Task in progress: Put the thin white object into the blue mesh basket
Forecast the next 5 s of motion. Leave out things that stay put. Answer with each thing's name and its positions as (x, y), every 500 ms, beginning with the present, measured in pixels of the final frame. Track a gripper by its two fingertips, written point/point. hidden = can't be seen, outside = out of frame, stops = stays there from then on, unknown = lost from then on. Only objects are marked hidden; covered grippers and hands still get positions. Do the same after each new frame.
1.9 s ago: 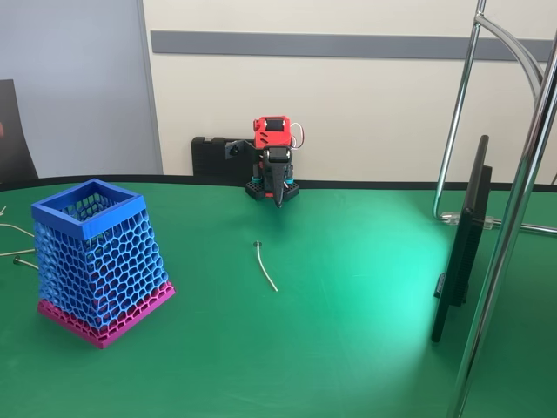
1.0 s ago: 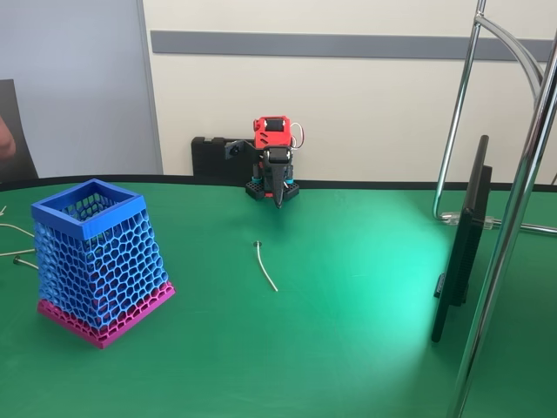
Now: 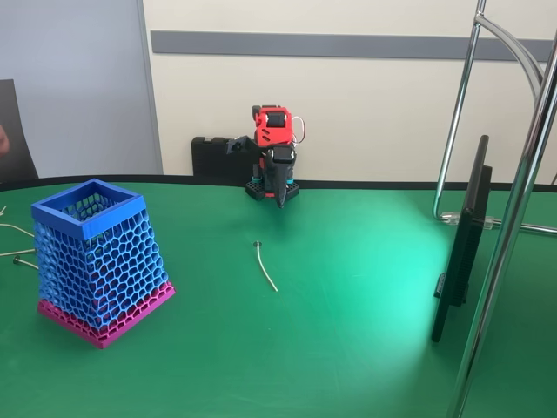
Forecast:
gripper: (281, 209)/(281, 209) (280, 208)/(280, 208) (268, 213)/(268, 213) (261, 227)/(261, 227) (260, 235)/(260, 235) (259, 238)/(259, 238) (259, 243)/(264, 243) stops

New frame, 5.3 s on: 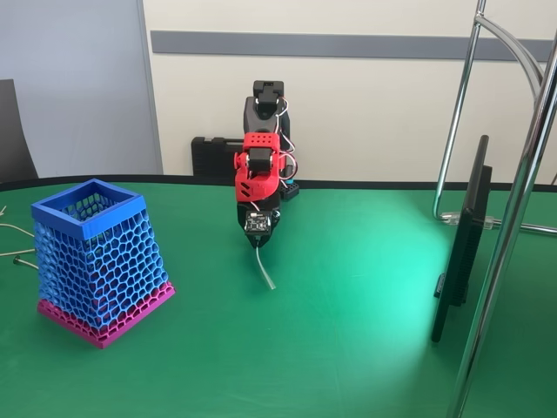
thin white wick with metal tab: (262, 266) (267, 261) (272, 257) (260, 231) (195, 192) (159, 185) (141, 195) (134, 193) (122, 173) (105, 167) (88, 169)
gripper: (258, 247)/(259, 247) (259, 247)/(260, 247) (269, 246)/(270, 246) (283, 245)/(284, 245) (240, 200)/(240, 199) (196, 189)/(195, 188) (164, 195)/(162, 195) (154, 198)/(152, 198) (137, 166)/(135, 166) (110, 156)/(109, 155) (91, 152)/(90, 151)

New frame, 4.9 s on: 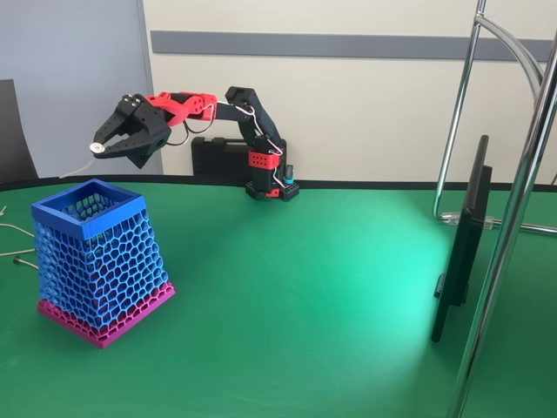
thin white wick with metal tab: (84, 167) (101, 173) (96, 197) (84, 194) (81, 206) (94, 239) stops
gripper: (91, 154)/(90, 153) (113, 155)/(112, 154) (98, 173)/(97, 172) (73, 178)/(66, 173) (59, 147)/(40, 132) (131, 100)/(105, 74) (253, 98)/(242, 67) (276, 140)/(274, 121) (277, 170)/(277, 164) (277, 194)/(277, 194) (277, 206)/(277, 206)

